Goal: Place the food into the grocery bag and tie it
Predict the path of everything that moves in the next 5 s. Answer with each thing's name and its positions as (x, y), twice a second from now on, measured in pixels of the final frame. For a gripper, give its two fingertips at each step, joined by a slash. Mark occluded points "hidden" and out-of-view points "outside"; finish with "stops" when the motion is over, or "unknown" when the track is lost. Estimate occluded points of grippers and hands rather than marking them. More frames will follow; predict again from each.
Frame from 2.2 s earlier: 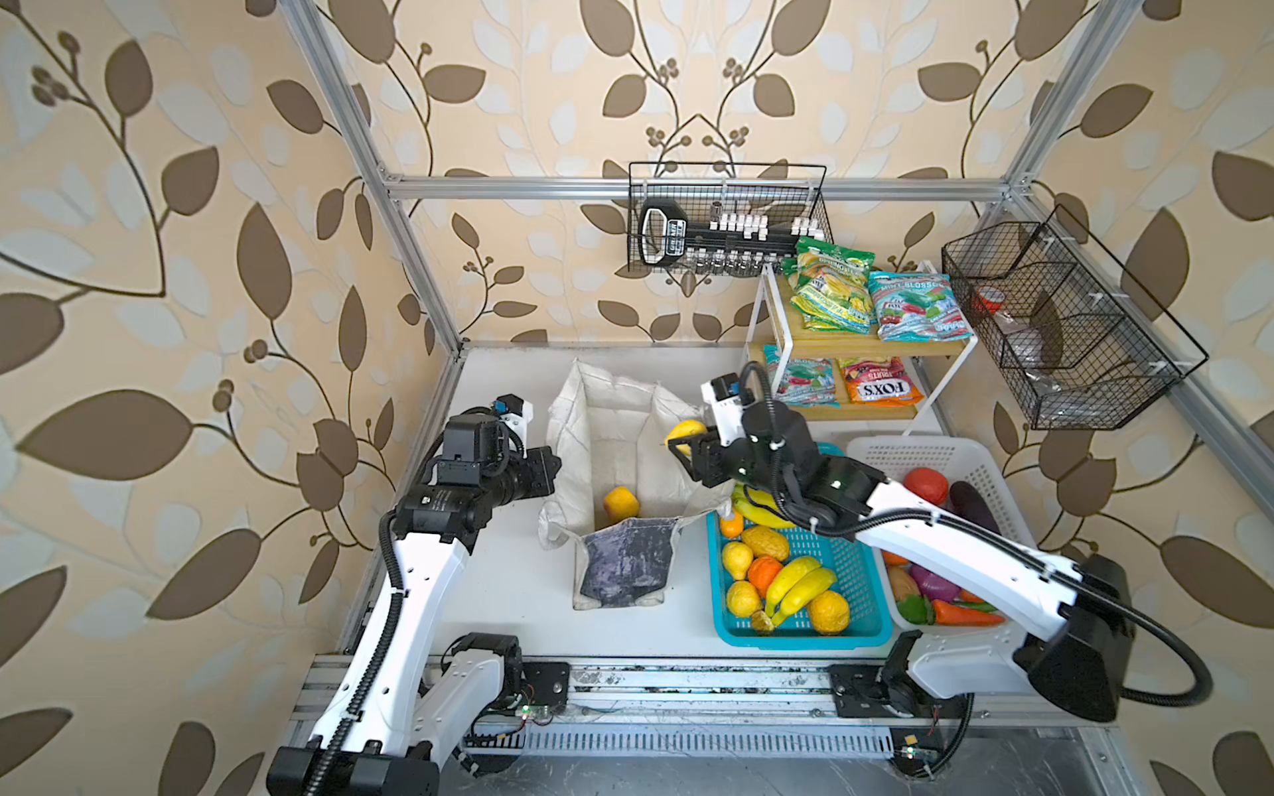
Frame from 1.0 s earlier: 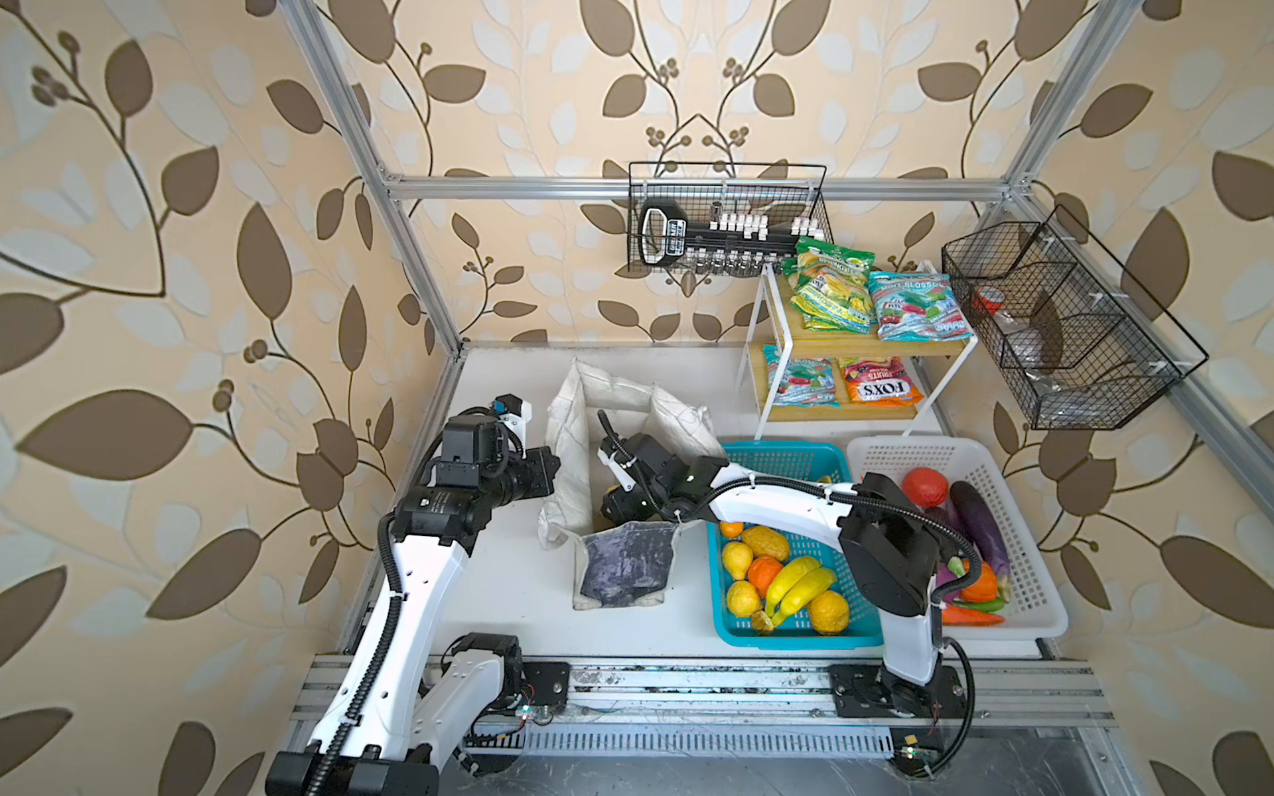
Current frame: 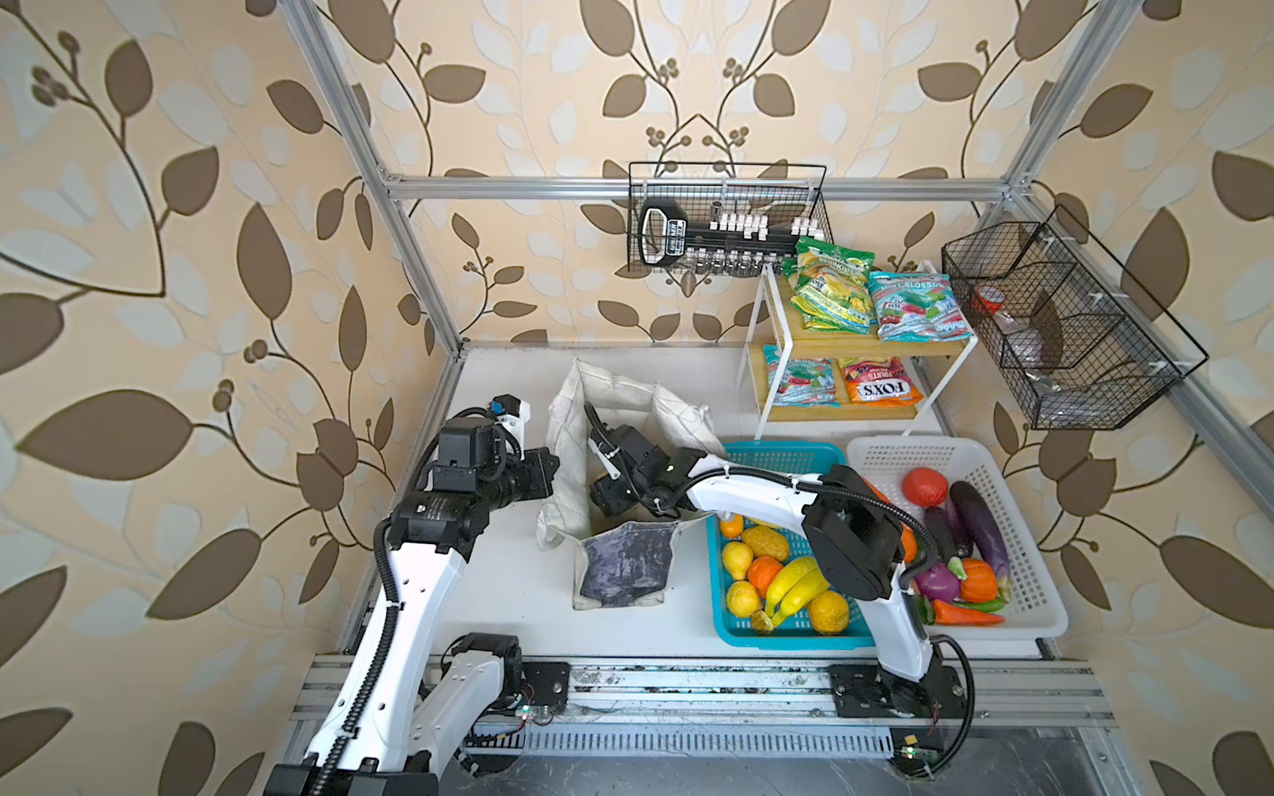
robot's right gripper: (594, 498)/(621, 481) (602, 498)/(645, 474) (624, 464)/(670, 435) (723, 429)/(777, 403) (826, 392)/(877, 389) (837, 356)/(883, 357) (845, 307)/(896, 313) (836, 379)/(885, 385) (815, 450)/(856, 456) (806, 472)/(840, 478) (796, 478)/(826, 483)

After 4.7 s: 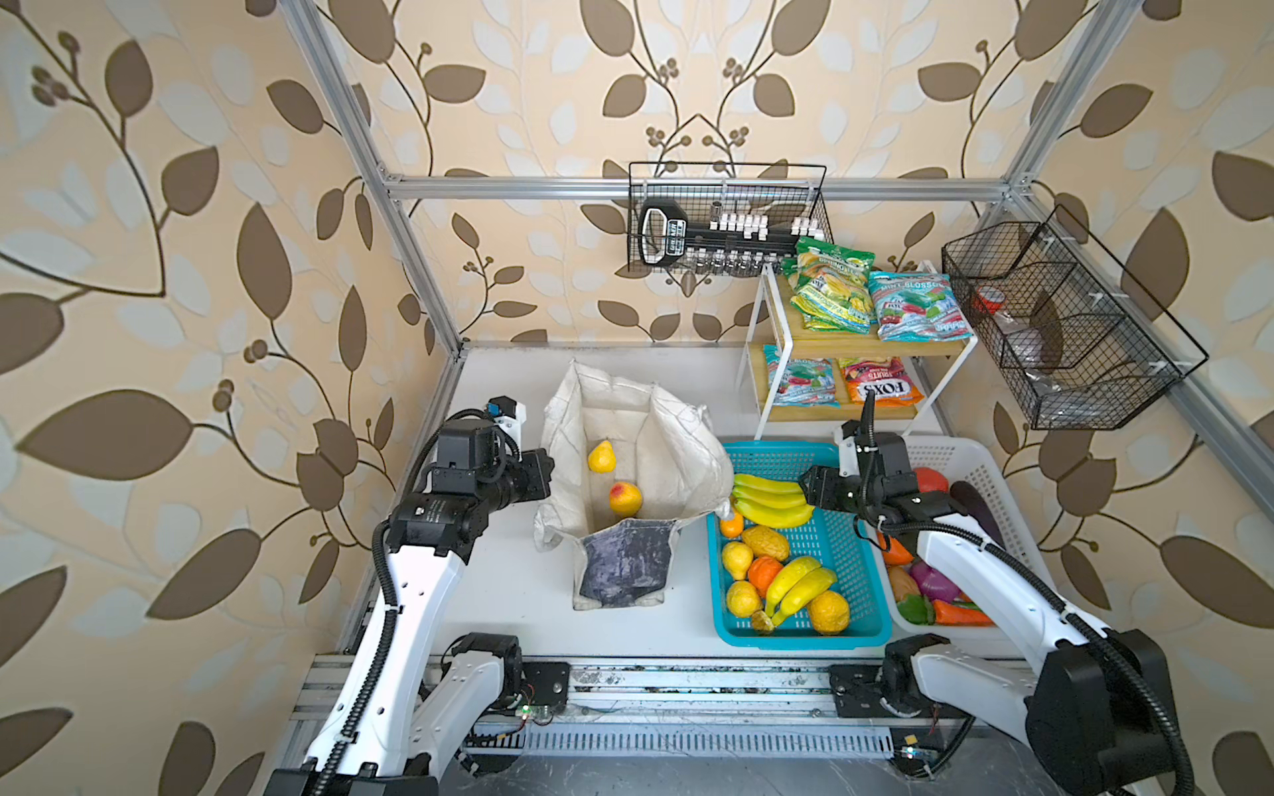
large yellow banana bunch: (776, 499) (770, 496) (768, 496) (769, 495) (770, 494) (783, 484) (793, 462) (732, 444) (645, 468) (626, 502) (625, 512)
robot's right gripper: (801, 480)/(833, 485) (793, 480)/(821, 485) (792, 486)/(824, 490) (793, 488)/(817, 491) (804, 484)/(813, 486) (822, 471)/(828, 472) (849, 443)/(855, 444) (774, 415)/(779, 414) (685, 431)/(689, 429) (643, 476)/(647, 473) (638, 487)/(642, 483)

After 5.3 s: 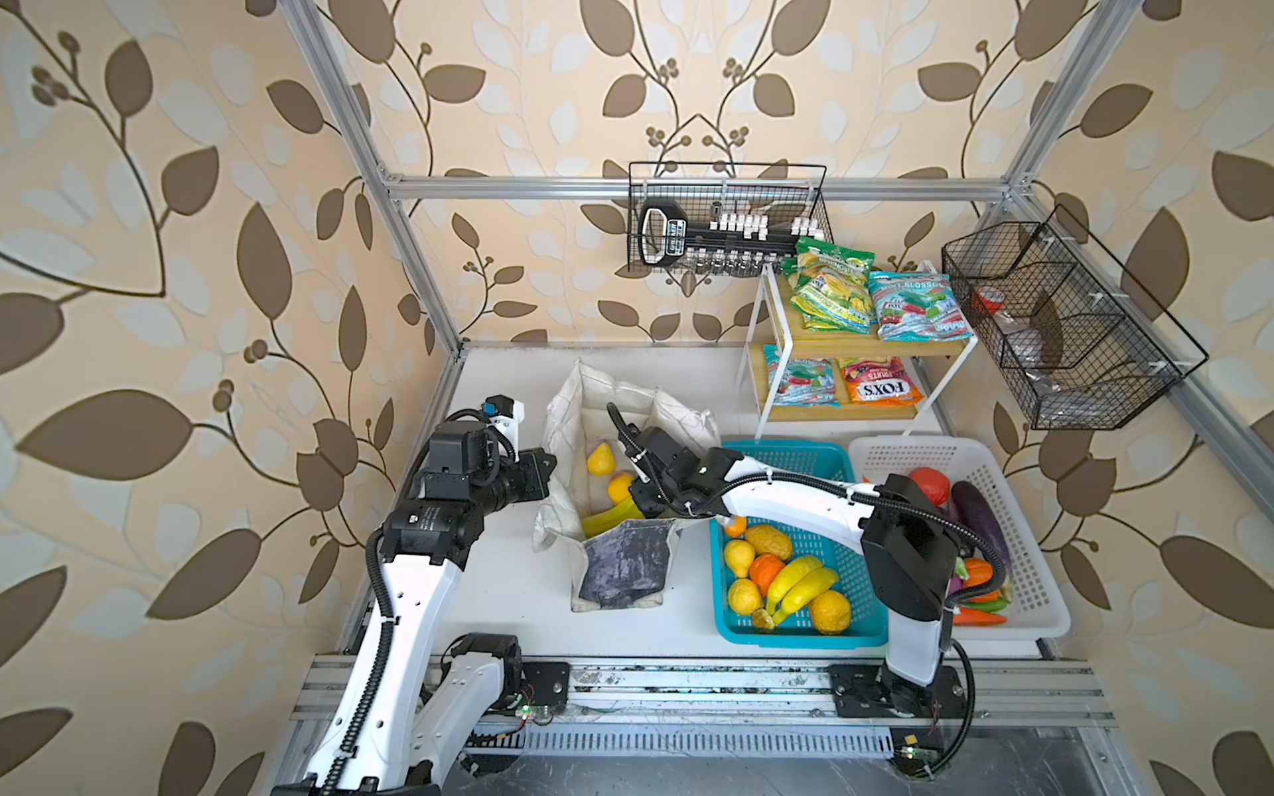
robot's right gripper: (638, 492)/(649, 484) (629, 490)/(671, 461) (667, 434)/(717, 411) (766, 390)/(821, 379) (854, 352)/(911, 355) (886, 283)/(934, 297) (866, 253)/(899, 267) (862, 256)/(886, 268) (879, 280)/(900, 289) (855, 319)/(874, 328) (850, 319)/(872, 333)

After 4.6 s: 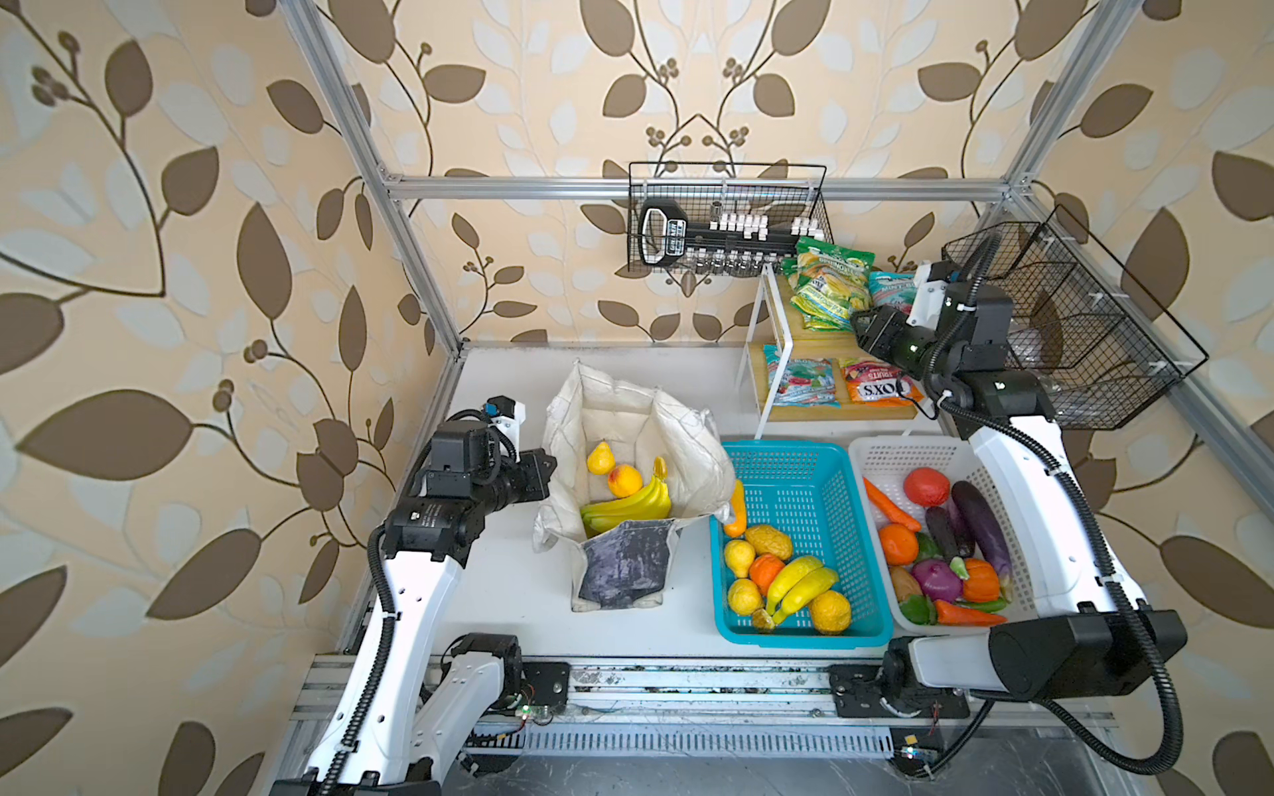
green and yellow snack packet: (834, 289) (832, 288) (830, 287) (819, 274) (811, 274) (780, 299) (702, 388) (638, 425) (598, 454) (607, 471) (620, 483)
robot's right gripper: (853, 316)/(873, 326) (850, 317)/(871, 331) (851, 316)/(853, 318) (837, 285)/(838, 285) (834, 253)/(835, 253) (800, 272)/(801, 272) (715, 364)/(716, 364) (637, 432)/(638, 431) (590, 440)/(590, 440) (625, 490)/(626, 489) (641, 489)/(652, 482)

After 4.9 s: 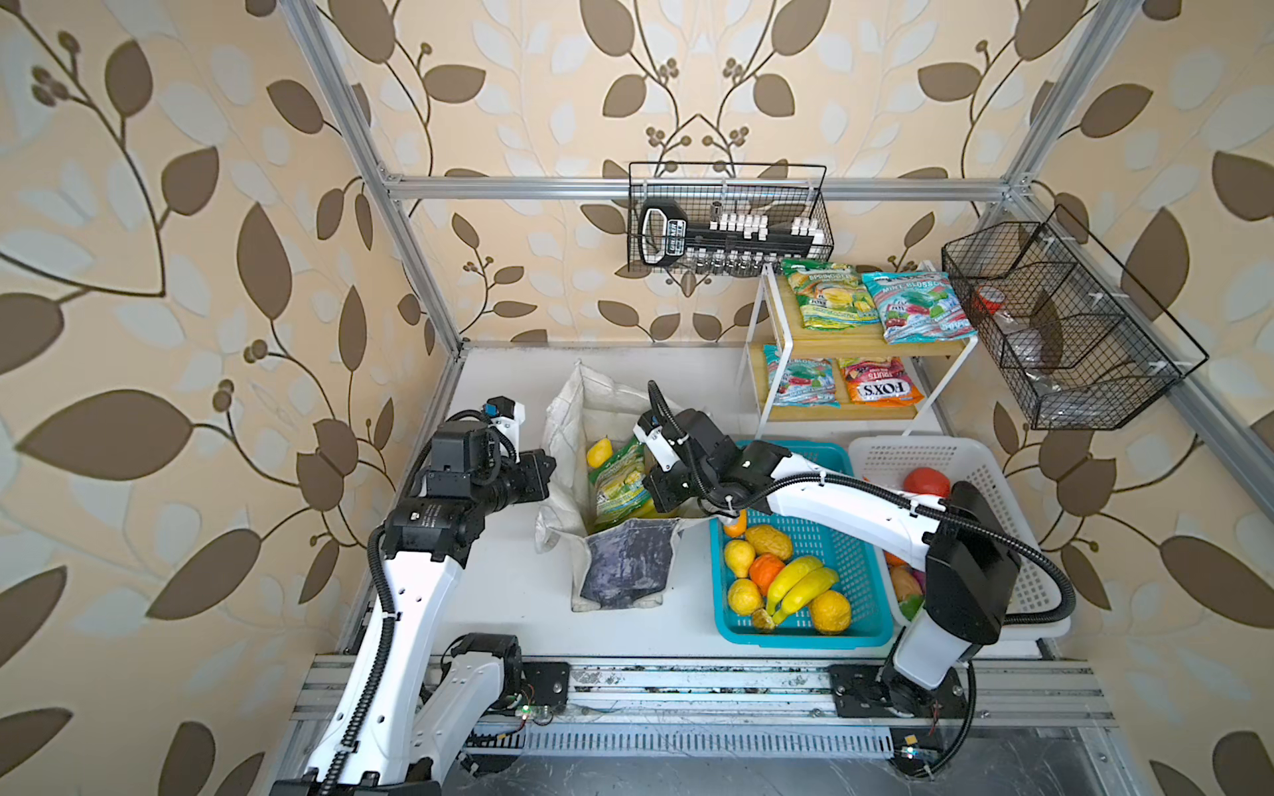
robot's right gripper: (644, 484)/(646, 483) (635, 483)/(678, 455) (743, 387)/(793, 374) (856, 315)/(900, 327) (877, 308)/(919, 324) (841, 292)/(881, 304) (828, 297)/(872, 308) (809, 305)/(851, 315) (804, 305)/(845, 315) (840, 314)/(874, 329) (834, 316)/(862, 331)

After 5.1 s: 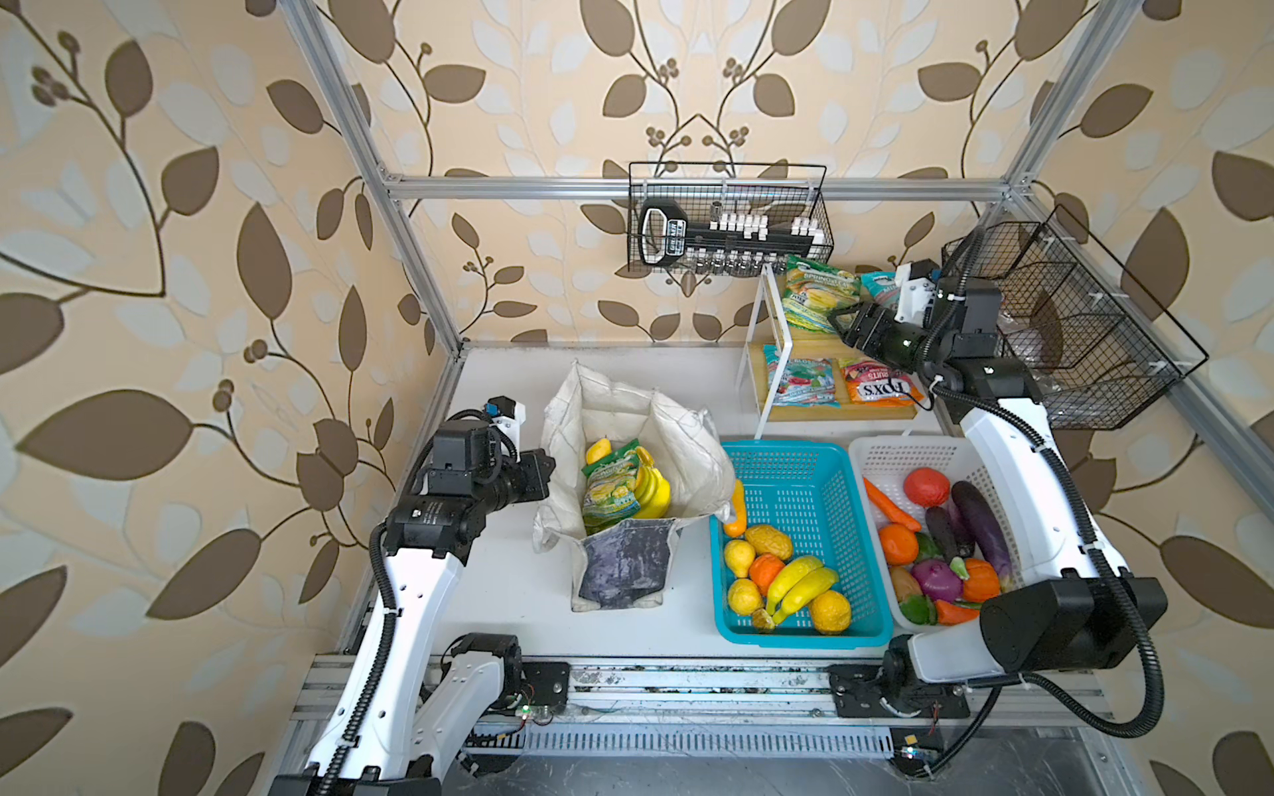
green and yellow snack packet: (822, 295) (818, 295) (818, 295) (818, 295) (827, 295) (841, 293) (845, 291) (837, 294) (737, 355) (657, 420) (634, 448)
robot's right gripper: (831, 315)/(857, 330) (830, 308)/(856, 325) (838, 309)/(869, 326) (833, 311)/(855, 325) (832, 313)/(833, 313) (852, 291)/(853, 291) (851, 267)/(852, 268) (844, 268)/(845, 268) (743, 334)/(744, 334) (661, 406)/(662, 405) (625, 430)/(626, 429)

